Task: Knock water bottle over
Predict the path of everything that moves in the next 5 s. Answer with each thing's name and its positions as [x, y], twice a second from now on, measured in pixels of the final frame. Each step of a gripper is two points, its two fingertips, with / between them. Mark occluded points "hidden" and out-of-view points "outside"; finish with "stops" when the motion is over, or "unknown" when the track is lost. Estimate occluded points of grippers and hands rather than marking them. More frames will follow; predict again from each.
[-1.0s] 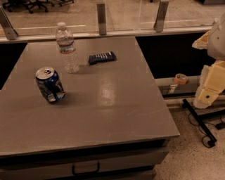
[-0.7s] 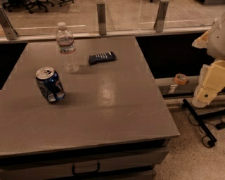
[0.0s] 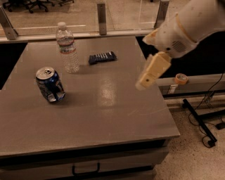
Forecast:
clear plastic water bottle: [67, 49] [67, 49] [67, 49] [67, 49] [67, 49] [67, 49] [67, 49] [65, 49] [66, 49] [73, 53] [81, 57]
robot gripper: [139, 87]/[143, 40] [108, 74]/[118, 35] [106, 74]/[117, 37] [100, 75]/[113, 39] [85, 74]/[99, 41] [73, 71]/[86, 42] [59, 67]/[73, 43] [57, 62]/[65, 46] [62, 63]/[65, 49] [71, 66]/[74, 53] [81, 70]/[83, 57]

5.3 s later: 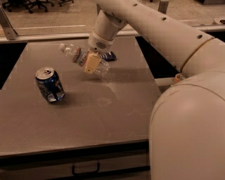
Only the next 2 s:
clear plastic water bottle: [85, 59] [89, 68] stops
robot gripper: [88, 72]/[89, 60] [92, 79]/[93, 66] [96, 84]/[97, 64] [101, 84]/[102, 58] [109, 77]/[110, 52]

